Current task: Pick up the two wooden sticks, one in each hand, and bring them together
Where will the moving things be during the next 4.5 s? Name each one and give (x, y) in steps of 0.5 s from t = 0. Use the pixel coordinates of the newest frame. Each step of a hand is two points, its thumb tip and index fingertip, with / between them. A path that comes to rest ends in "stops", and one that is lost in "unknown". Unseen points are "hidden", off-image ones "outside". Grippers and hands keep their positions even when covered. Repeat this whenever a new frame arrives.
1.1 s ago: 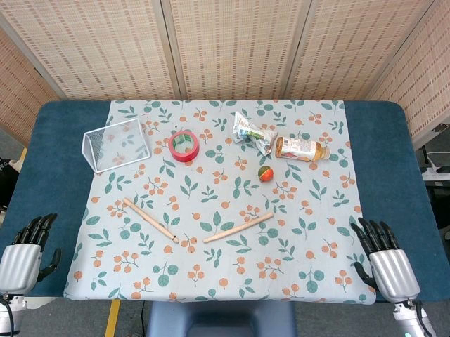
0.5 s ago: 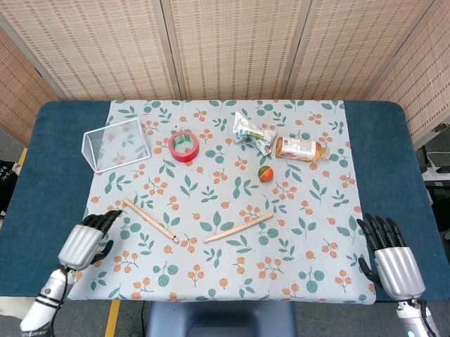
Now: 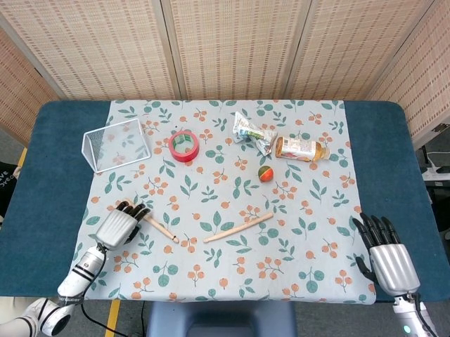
wooden drumstick: (151, 220) (148, 222) (142, 219) (126, 217) (113, 216) (112, 216) (112, 216) (107, 212) (119, 211) (143, 213)
wooden drumstick: (238, 228) (238, 228) (238, 228) (238, 228) (238, 228) (240, 231) (241, 233) (239, 231) (217, 224) (195, 219)
left robot hand: (139, 227)/(150, 210) (144, 225)/(151, 213) (140, 226)/(145, 211) (122, 221)/(124, 209) (108, 220)/(110, 208) (106, 220)/(108, 207) (106, 220)/(108, 208) (103, 217)/(104, 206) (117, 215)/(118, 206) (141, 218)/(143, 208)
right robot hand: (357, 257)/(353, 219) (357, 260)/(353, 220) (349, 257)/(344, 219) (309, 246)/(295, 218) (253, 239)/(241, 222) (248, 233)/(238, 219) (247, 232)/(239, 220) (247, 232)/(240, 218) (226, 228)/(224, 216) (206, 224)/(206, 213)

